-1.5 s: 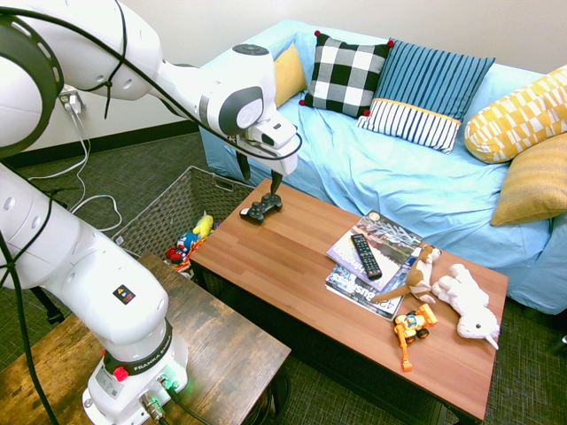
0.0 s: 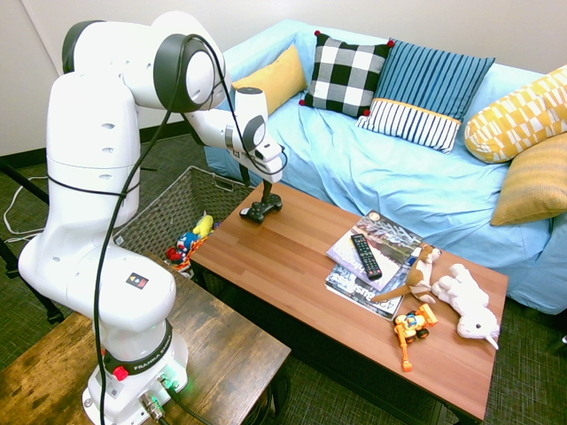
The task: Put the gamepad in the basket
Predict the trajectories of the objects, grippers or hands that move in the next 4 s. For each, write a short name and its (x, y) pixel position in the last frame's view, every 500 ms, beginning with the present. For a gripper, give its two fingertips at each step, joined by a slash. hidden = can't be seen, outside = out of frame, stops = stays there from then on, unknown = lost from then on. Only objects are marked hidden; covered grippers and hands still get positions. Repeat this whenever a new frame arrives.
black gamepad: (261, 208) (261, 208) (261, 208) (261, 208) (261, 206) (259, 191) (226, 179) (191, 194) (183, 205)
gripper: (265, 195)/(249, 184) (269, 203)/(255, 192) (270, 213)/(256, 202) (270, 213)/(257, 202) (268, 211)/(258, 203) (273, 197)/(263, 190) (231, 175)/(221, 169) (199, 195)/(189, 190) (191, 210)/(182, 206)

